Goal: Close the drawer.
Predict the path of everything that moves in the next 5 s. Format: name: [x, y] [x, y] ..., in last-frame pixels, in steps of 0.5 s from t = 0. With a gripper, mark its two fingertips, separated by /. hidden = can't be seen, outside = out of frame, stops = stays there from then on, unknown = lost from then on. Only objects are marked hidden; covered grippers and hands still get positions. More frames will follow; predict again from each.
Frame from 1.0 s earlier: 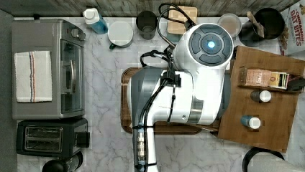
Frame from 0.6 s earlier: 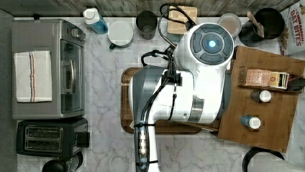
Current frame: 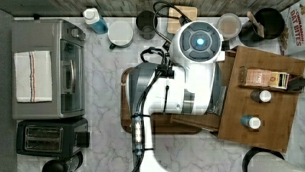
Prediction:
wooden drawer with black handle: [201, 87] [201, 87] [201, 87] [201, 87] [201, 87] [201, 87] [201, 87] [204, 88] [219, 91] [239, 95] [247, 97]
grey bag of chips: [204, 99] [204, 99] [204, 99] [204, 99] [204, 99] [204, 99] [204, 99] [207, 99] [221, 103] hidden hidden
gripper: [182, 60]/[178, 57] [173, 64]/[170, 61] [150, 69]/[146, 68] [148, 72]/[144, 72] [151, 75]/[147, 73] [150, 75]/[146, 73] [154, 76]/[151, 75] [166, 78]/[162, 77] [182, 81]/[178, 80] [206, 86]/[202, 85] [214, 88]/[211, 87]

